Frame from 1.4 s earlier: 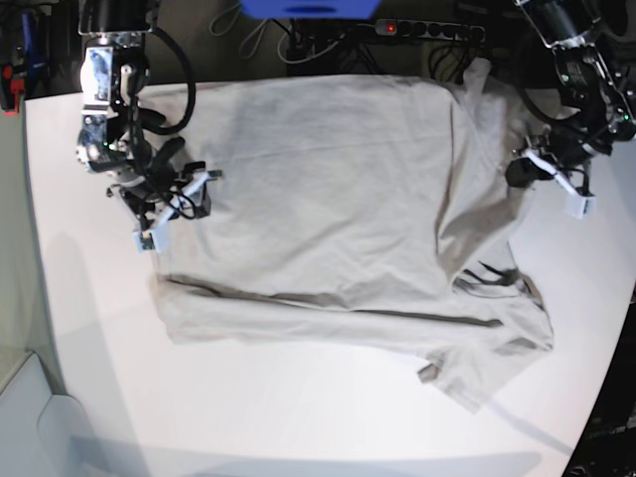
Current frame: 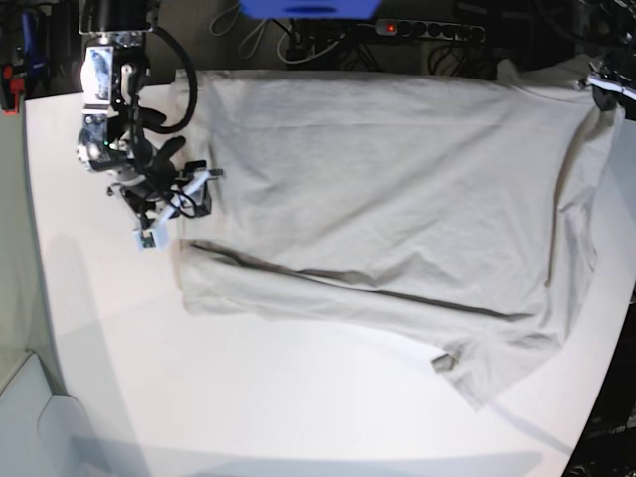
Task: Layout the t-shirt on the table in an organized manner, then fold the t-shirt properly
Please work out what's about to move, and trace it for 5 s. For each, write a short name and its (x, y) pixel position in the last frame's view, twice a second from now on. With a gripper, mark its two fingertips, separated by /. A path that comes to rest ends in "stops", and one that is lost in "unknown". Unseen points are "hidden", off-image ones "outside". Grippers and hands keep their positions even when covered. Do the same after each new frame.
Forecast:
light grey t-shirt: (399, 212) (399, 212) (399, 212) (399, 212) (399, 212) (399, 212) (398, 216) (380, 229) (374, 238) (401, 238) (425, 238)
robot's left gripper: (603, 107)/(602, 107) (615, 92)/(574, 110) (620, 94)/(582, 113) (548, 136)/(502, 147) (533, 139)/(486, 150) (538, 128)/(538, 128) (534, 158)/(534, 158) (491, 279)/(491, 279) (490, 295)/(490, 295) (482, 345)/(482, 345) (474, 339)/(474, 339)
robot's right gripper: (209, 212)/(183, 214) (209, 207)/(183, 209) (230, 202)/(216, 205) (212, 237)/(210, 238) (210, 234)/(208, 234) (260, 238)/(258, 238) (291, 237)/(290, 238) (280, 194)/(279, 195) (213, 252)/(212, 253) (310, 199)/(309, 200) (364, 186)/(363, 187)

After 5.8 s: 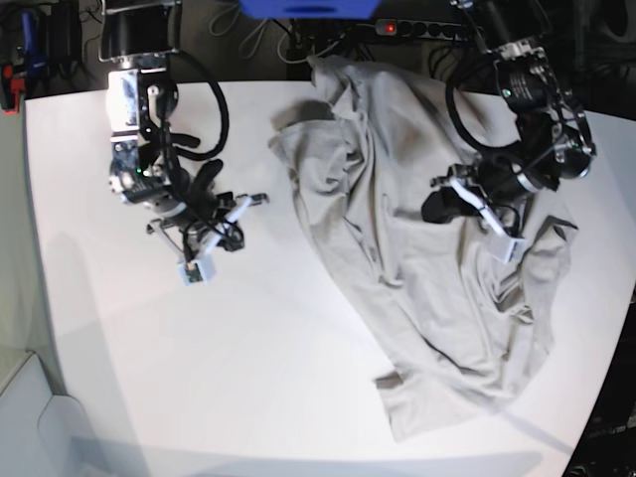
light grey t-shirt: (435, 241) (435, 240) (447, 237) (490, 230) (497, 229) (502, 229) (502, 229) (500, 229) (458, 229) (461, 227) (481, 223)
robot's left gripper: (428, 219)/(427, 219) (427, 140)/(427, 140) (484, 165)/(484, 165) (604, 192)/(604, 192) (627, 192)/(626, 192) (559, 113)/(559, 113) (563, 100)/(563, 100) (565, 96)/(565, 96) (540, 122)/(539, 122) (519, 138)/(519, 138) (594, 133)/(594, 133)
robot's right gripper: (243, 245)/(242, 245) (232, 244)/(231, 244) (223, 235)/(222, 236) (227, 235)/(225, 235) (263, 261)/(262, 261) (354, 301)/(353, 301) (436, 208)/(435, 209) (426, 203)/(425, 204) (332, 255)/(331, 256) (340, 245)/(339, 245) (400, 177)/(399, 178)

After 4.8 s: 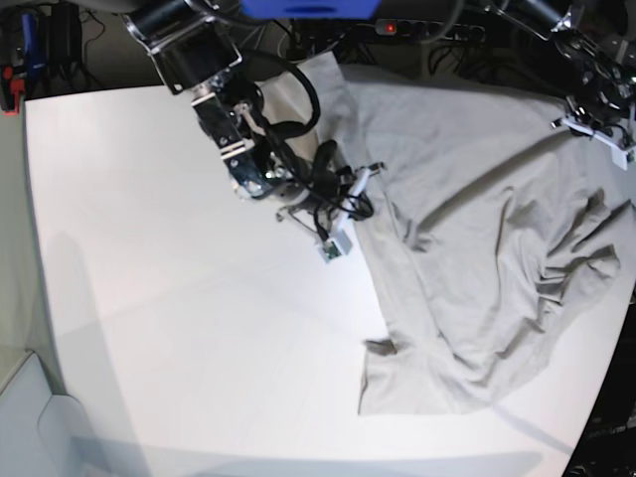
light grey t-shirt: (473, 224) (492, 222) (492, 222) (480, 223) (418, 233) (358, 242) (349, 242) (363, 239) (366, 238) (366, 237) (391, 236)
robot's left gripper: (573, 130)/(573, 130) (610, 141)/(610, 141) (599, 123)/(599, 123) (592, 101)/(592, 101) (592, 107)/(592, 107) (549, 141)/(549, 141) (483, 163)/(483, 163) (482, 157)/(482, 157) (416, 169)/(416, 169) (409, 126)/(409, 126) (526, 144)/(526, 144)
robot's right gripper: (364, 211)/(363, 211) (420, 149)/(419, 150) (420, 213)/(419, 214) (443, 203)/(442, 204) (347, 259)/(345, 260) (226, 281)/(225, 281) (255, 283)/(254, 283) (286, 275)/(285, 276) (270, 291)/(269, 291) (270, 292)/(269, 292) (262, 295)/(261, 295)

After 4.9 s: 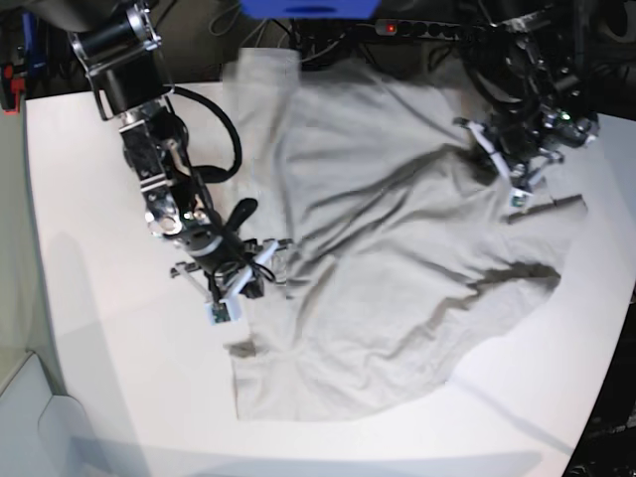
light grey t-shirt: (376, 236) (452, 236) (452, 236) (391, 235) (319, 238) (298, 240) (323, 243) (353, 246) (366, 244) (378, 243) (382, 242)
robot's left gripper: (478, 152)/(478, 152) (565, 156)/(565, 156) (565, 152)/(565, 152) (548, 157)/(548, 157) (460, 179)/(460, 179) (322, 127)/(322, 127) (343, 153)/(343, 152) (492, 195)/(492, 195) (540, 255)/(539, 255) (522, 245)/(522, 245) (509, 140)/(509, 140)
robot's right gripper: (264, 294)/(263, 294) (281, 299)/(280, 299) (331, 311)/(330, 311) (232, 319)/(231, 319) (113, 305)/(112, 304) (115, 305)/(114, 305) (115, 304)/(114, 304) (133, 296)/(132, 296) (205, 224)/(204, 224) (165, 262)/(164, 261) (164, 298)/(162, 298)

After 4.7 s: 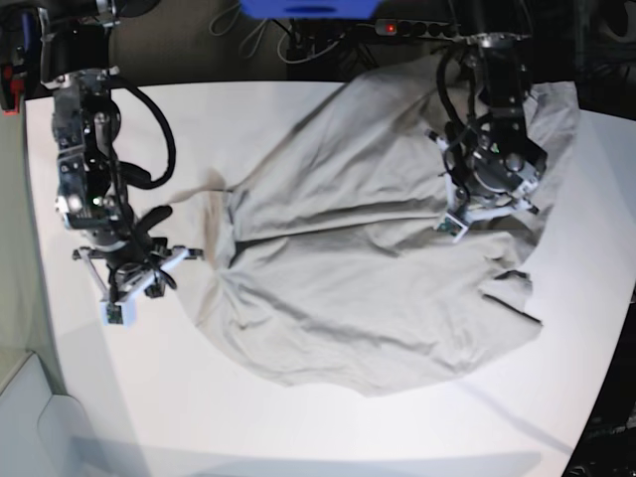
light grey t-shirt: (384, 242) (382, 242) (380, 242) (383, 242) (388, 239) (390, 238) (389, 238) (375, 239) (323, 242) stops
robot's left gripper: (470, 185)/(470, 184) (536, 122)/(536, 121) (553, 130)/(553, 130) (549, 225)/(549, 225) (605, 292)/(605, 292) (530, 212)/(530, 212) (528, 154)/(528, 154) (520, 154)/(520, 154) (466, 170)/(465, 170) (469, 218)/(469, 217) (493, 269)/(492, 269)
robot's right gripper: (163, 290)/(161, 290) (178, 296)/(177, 296) (180, 278)/(179, 278) (156, 256)/(155, 256) (132, 254)/(131, 254) (162, 327)/(160, 327) (222, 349)/(221, 349) (183, 323)/(182, 323) (111, 301)/(110, 301) (110, 299)/(109, 299) (118, 261)/(117, 261)

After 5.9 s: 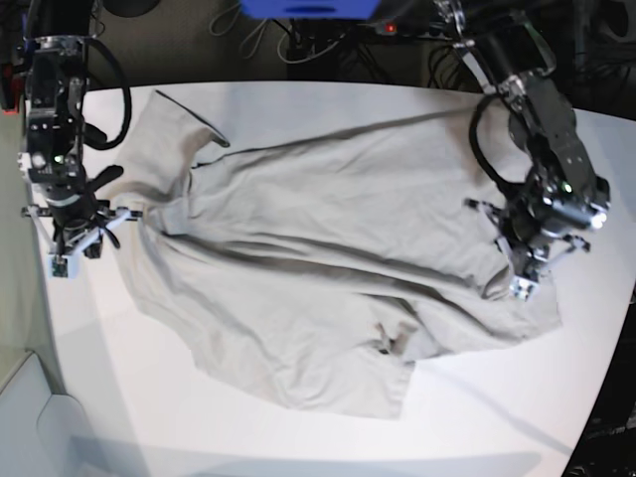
light grey t-shirt: (326, 251) (326, 251) (331, 249) (341, 244) (308, 250) (308, 250) (308, 250) (308, 250) (308, 250) (312, 251) (334, 252)
robot's left gripper: (504, 249)/(503, 249) (454, 158)/(454, 158) (483, 161)/(483, 161) (536, 157)/(536, 157) (525, 196)/(525, 196) (560, 200)/(557, 200) (578, 153)/(523, 133) (582, 132)/(529, 122) (564, 132)/(515, 130) (538, 138)/(520, 137) (581, 138)/(563, 139)
robot's right gripper: (99, 253)/(98, 253) (142, 300)/(140, 300) (185, 335)/(184, 335) (183, 301)/(182, 301) (117, 286)/(116, 286) (106, 298)/(98, 298) (148, 211)/(116, 217) (159, 167)/(126, 174) (162, 161)/(129, 168) (151, 161)/(118, 167) (152, 157)/(120, 162)

